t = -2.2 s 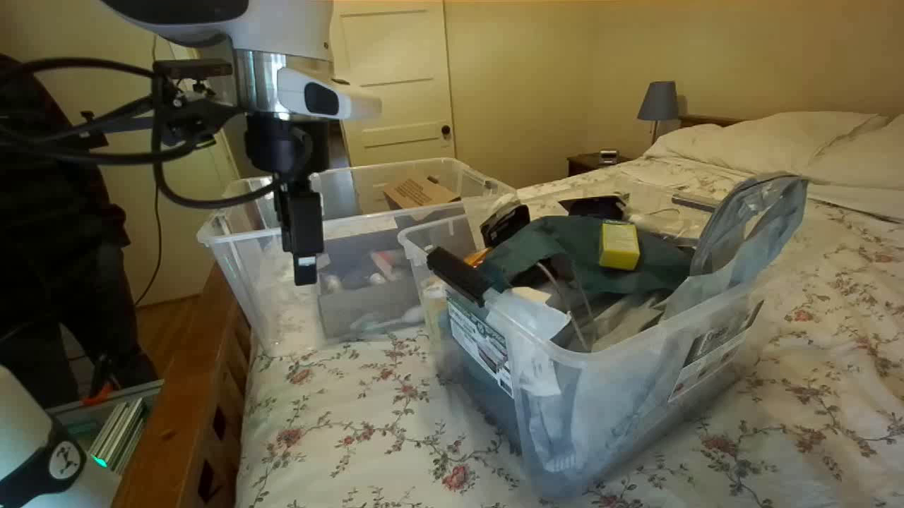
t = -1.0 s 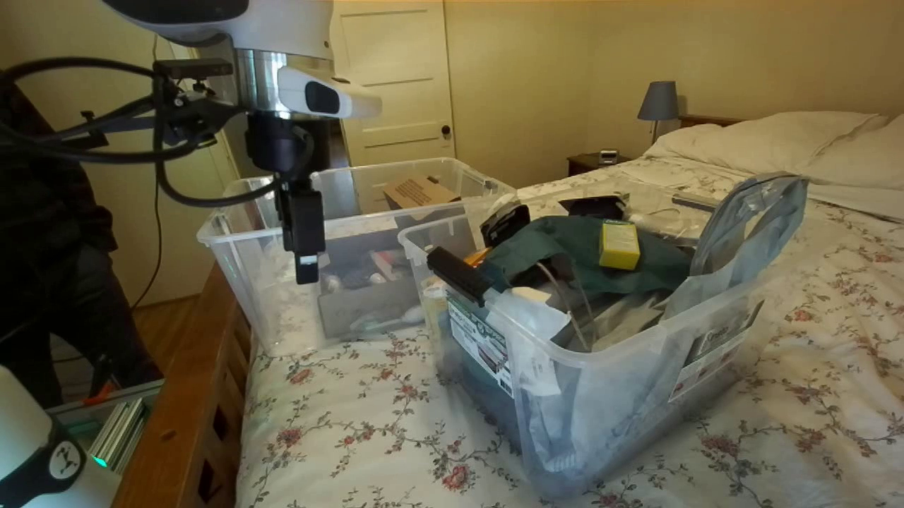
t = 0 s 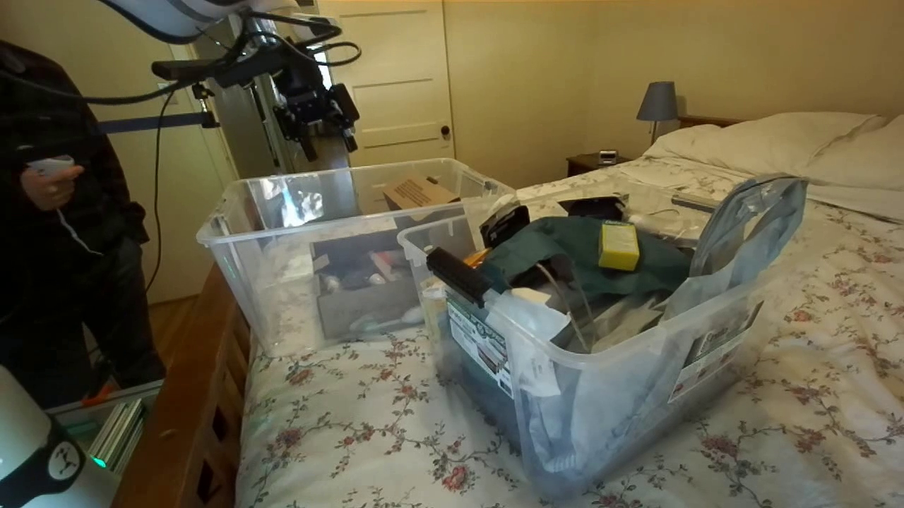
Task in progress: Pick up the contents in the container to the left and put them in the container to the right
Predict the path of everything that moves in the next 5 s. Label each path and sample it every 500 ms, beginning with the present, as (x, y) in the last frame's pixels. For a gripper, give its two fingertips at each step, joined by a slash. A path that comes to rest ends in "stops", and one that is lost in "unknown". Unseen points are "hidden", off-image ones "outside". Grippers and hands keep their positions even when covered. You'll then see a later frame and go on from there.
gripper: (354, 150)/(318, 159) (400, 194)/(360, 203) (402, 205)/(363, 213) (390, 251)/(355, 263) (387, 272)/(353, 282) (388, 267)/(360, 276) (383, 276)/(357, 284) (378, 277)/(362, 283) (379, 279)/(357, 285) (375, 277)/(373, 278) (373, 265)/(365, 268)

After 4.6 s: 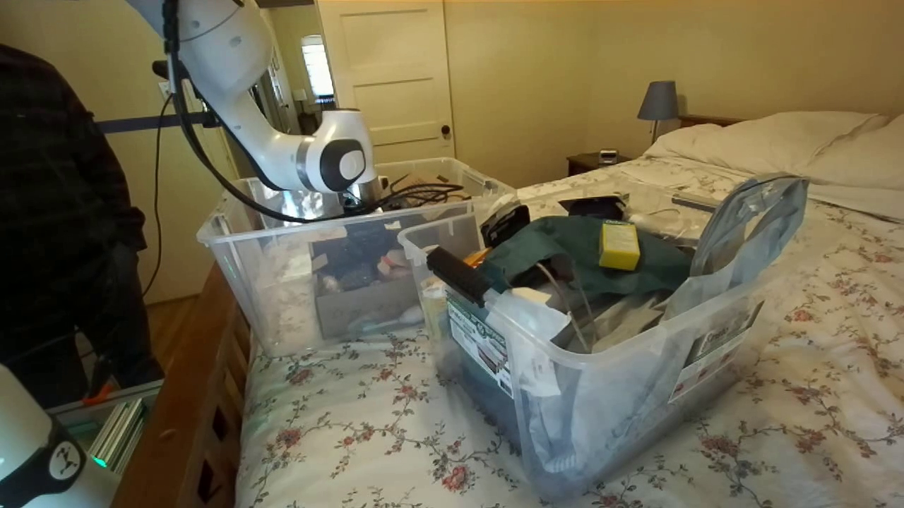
white plastic scoop: (377, 281) (377, 281) (377, 281) (377, 281) (377, 281) (377, 281) (377, 281) (377, 281) (380, 276) (371, 235) (375, 207)
gripper: (375, 273)/(374, 273) (373, 268)/(361, 272) (384, 276)/(353, 285) (395, 283)/(371, 289) (405, 295)/(377, 299) (405, 295)/(385, 298) (403, 302)/(378, 304) (397, 306)/(390, 307) (391, 285)/(387, 285) (372, 232)/(369, 233) (376, 218)/(373, 219)

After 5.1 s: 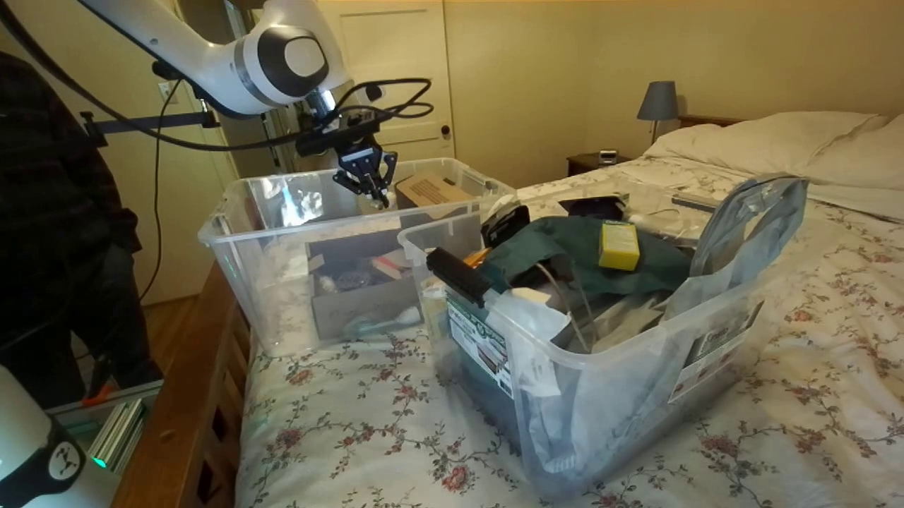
white plastic scoop: (379, 202) (451, 170) (520, 200) (585, 232) (605, 248) stops
gripper: (386, 205)/(383, 206) (452, 174)/(448, 176) (537, 178)/(533, 179) (579, 185)/(561, 184) (490, 182)/(455, 187) (399, 186)/(364, 196) (399, 220)/(363, 230) (398, 232)/(361, 240) (381, 252)/(344, 255) (376, 280)/(338, 277) (376, 285)/(338, 290)

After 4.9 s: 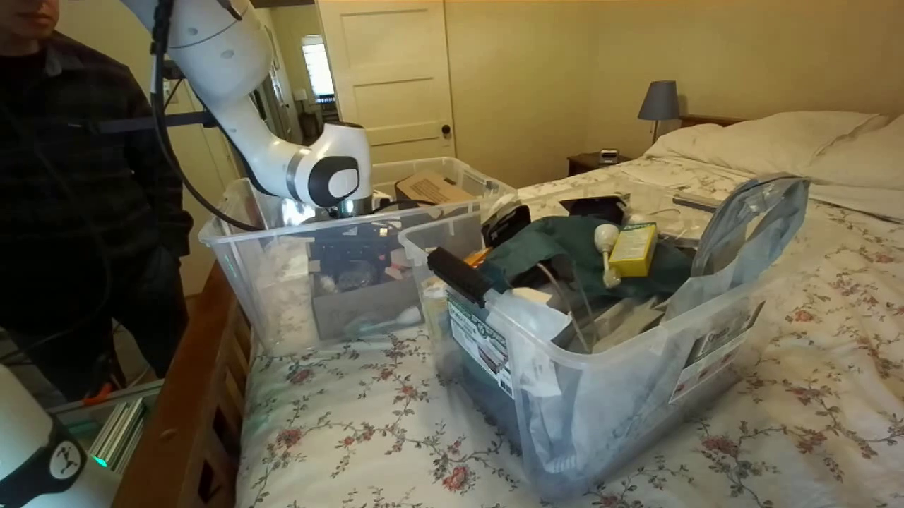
gripper: (377, 281)/(338, 282) (376, 286)/(340, 298) (370, 299)/(338, 307) (372, 296)/(350, 299) (368, 289)/(364, 289) (372, 279)/(358, 280) (380, 279)/(347, 282) (377, 288)/(357, 290) (378, 290)/(356, 291) (373, 288)/(366, 289) (376, 279)/(368, 279)

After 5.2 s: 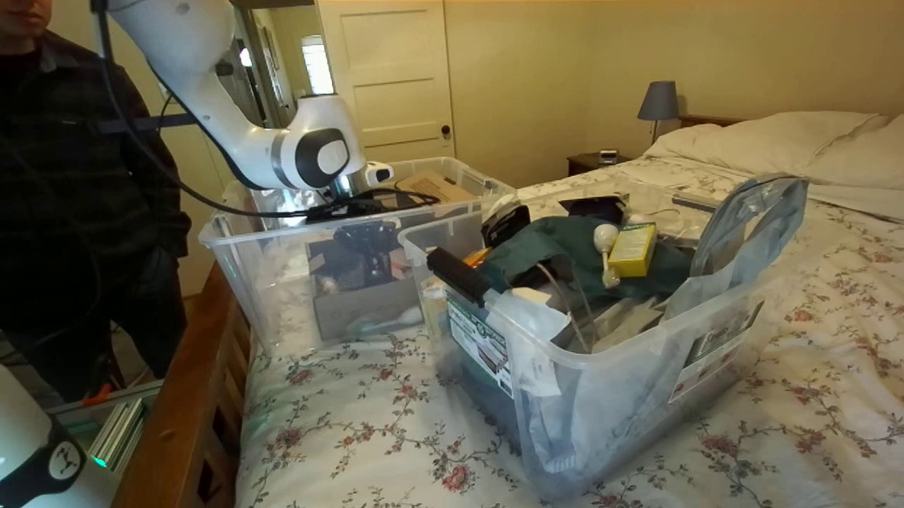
flat black device: (373, 270) (381, 228) (380, 206) (440, 158) (539, 113) (607, 128) (636, 214) (641, 214) stops
gripper: (380, 264)/(372, 264) (382, 206)/(374, 208) (378, 182)/(371, 185) (440, 137)/(433, 140) (548, 84)/(540, 89) (593, 90)/(585, 97) (599, 136)/(575, 149) (501, 134)/(467, 154) (398, 152)/(367, 175) (386, 157)/(353, 179) (361, 169)/(327, 187)

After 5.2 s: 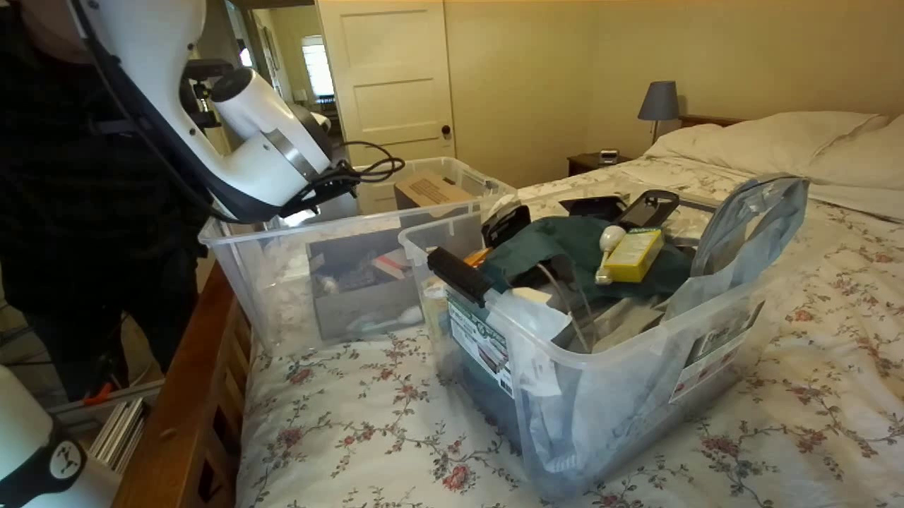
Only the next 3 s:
gripper: (351, 194)/(316, 209) (346, 224)/(311, 239) (346, 223)/(310, 238) (367, 214)/(333, 234) (339, 215)/(308, 240) (335, 206)/(305, 231) (342, 197)/(312, 220)

